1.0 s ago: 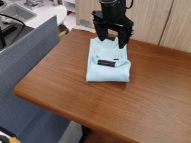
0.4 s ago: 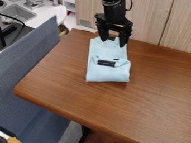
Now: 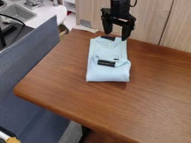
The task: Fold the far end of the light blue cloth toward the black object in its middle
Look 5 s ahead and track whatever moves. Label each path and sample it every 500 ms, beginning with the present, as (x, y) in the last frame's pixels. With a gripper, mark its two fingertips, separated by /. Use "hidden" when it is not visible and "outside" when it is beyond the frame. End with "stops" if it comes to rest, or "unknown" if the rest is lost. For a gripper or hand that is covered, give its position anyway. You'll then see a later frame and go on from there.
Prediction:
light blue cloth: (108, 60) (108, 60) (108, 60) (108, 60) (108, 60) (108, 61) (107, 64) (106, 68) (105, 72) (104, 77) (104, 78)
black robot gripper: (107, 34)/(124, 41) (110, 34)/(125, 40) (114, 41)/(128, 46) (120, 42)/(126, 46) (121, 44)/(124, 47) (121, 43)/(124, 46) (117, 47)/(120, 50) (111, 52)/(115, 55) (106, 57)/(110, 59) (103, 69)/(107, 72) (101, 73)/(107, 76)

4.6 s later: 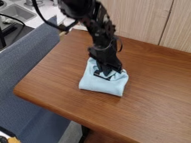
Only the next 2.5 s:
black robot gripper: (103, 73)/(106, 76) (101, 73)/(107, 77) (99, 74)/(107, 78) (98, 70)/(112, 77) (101, 59)/(118, 69) (104, 43)/(122, 53)

